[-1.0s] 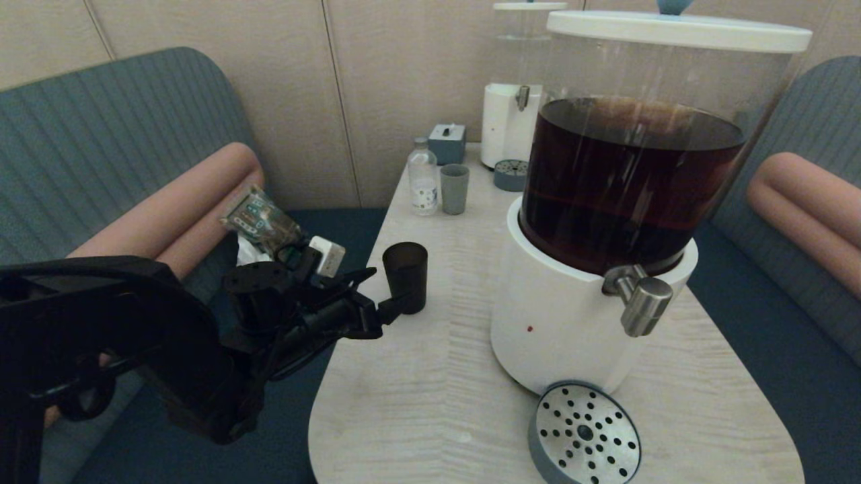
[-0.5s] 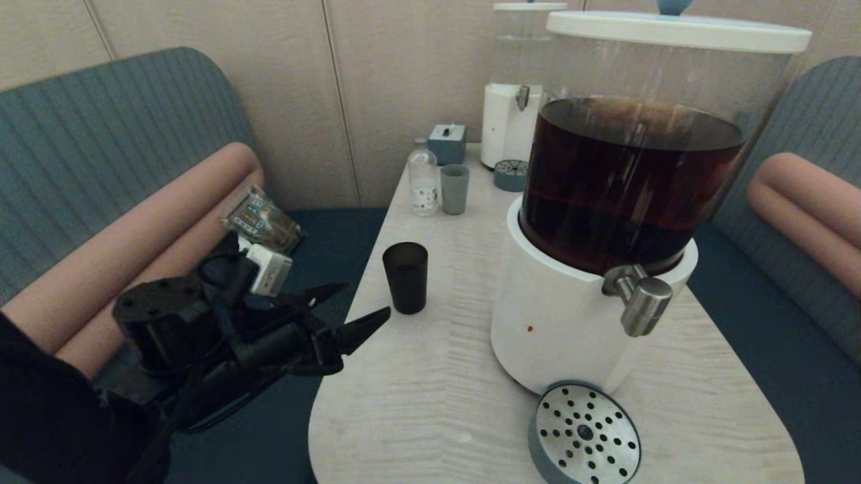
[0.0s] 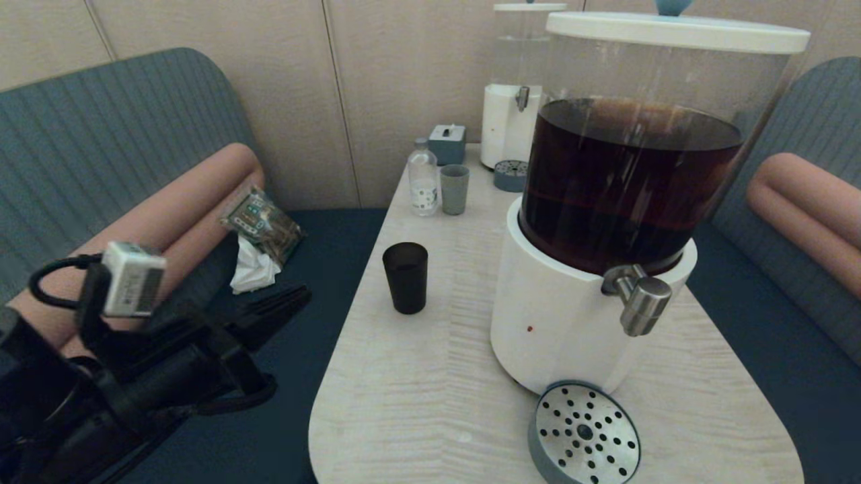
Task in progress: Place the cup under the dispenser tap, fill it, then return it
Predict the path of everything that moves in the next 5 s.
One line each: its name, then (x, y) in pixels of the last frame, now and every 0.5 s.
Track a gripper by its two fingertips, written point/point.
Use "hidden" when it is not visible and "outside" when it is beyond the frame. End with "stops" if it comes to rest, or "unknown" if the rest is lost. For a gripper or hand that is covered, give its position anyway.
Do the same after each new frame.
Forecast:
robot's left gripper: (299, 285)/(300, 285) (146, 227)/(147, 227) outside outside outside outside outside outside outside outside outside

